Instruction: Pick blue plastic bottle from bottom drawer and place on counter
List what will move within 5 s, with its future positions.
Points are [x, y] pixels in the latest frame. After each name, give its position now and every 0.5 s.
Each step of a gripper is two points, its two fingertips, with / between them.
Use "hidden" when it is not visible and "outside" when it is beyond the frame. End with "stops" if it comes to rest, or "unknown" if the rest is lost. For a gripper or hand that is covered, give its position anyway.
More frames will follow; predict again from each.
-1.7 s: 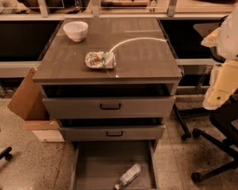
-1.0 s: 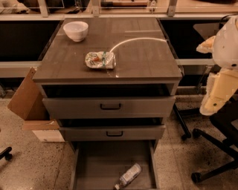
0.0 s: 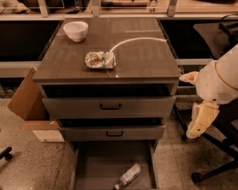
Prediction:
robot gripper: [180, 78]/[189, 136] [167, 92]/[180, 146] [156, 107]/[171, 157] [148, 123]/[162, 169] [144, 131]/[157, 175] [142, 135]/[155, 179] [139, 142]/[152, 183] [137, 147]/[151, 186] [136, 148]/[150, 186] [135, 151]/[150, 186] [134, 153]/[149, 186]

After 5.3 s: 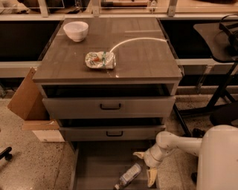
robot gripper: [133, 154]/[149, 186] [130, 155]/[148, 185] [127, 156]/[146, 184] [124, 159]/[143, 184] [122, 159]/[142, 183] [123, 160]/[142, 184] [122, 161]/[142, 184] [124, 167]/[137, 182] [125, 171]/[133, 182] stops

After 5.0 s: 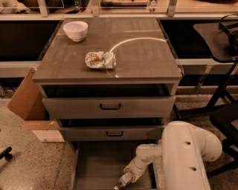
clear plastic bottle with blue label: [128, 177] [130, 174] [131, 172] [133, 169] [133, 162] [135, 158] [136, 157] [142, 146] [148, 134] [150, 129] [155, 117]
robot gripper: [124, 171]/[133, 182] [126, 167]/[135, 178] [128, 165]/[137, 177] [129, 162]/[139, 174] [130, 154]/[140, 167] [131, 151]/[141, 164] [132, 149]/[142, 163] [139, 137]/[149, 152] [146, 124]/[155, 141] [148, 119]/[157, 136] [153, 107]/[162, 126]

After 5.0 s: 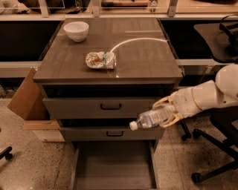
clear plastic bottle with blue label: [155, 117] [156, 106] [156, 100] [157, 83] [157, 65] [154, 61] [149, 51] [146, 44] [144, 42] [141, 42] [139, 40]
robot gripper: [153, 107]/[162, 126] [155, 96]/[163, 116] [155, 89]/[163, 109] [157, 72]/[163, 93] [157, 53]/[163, 75] [154, 49]/[159, 70] [151, 40]/[155, 60] [147, 34]/[151, 53] [145, 31]/[148, 49] [143, 31]/[145, 48] [141, 26]/[143, 45]

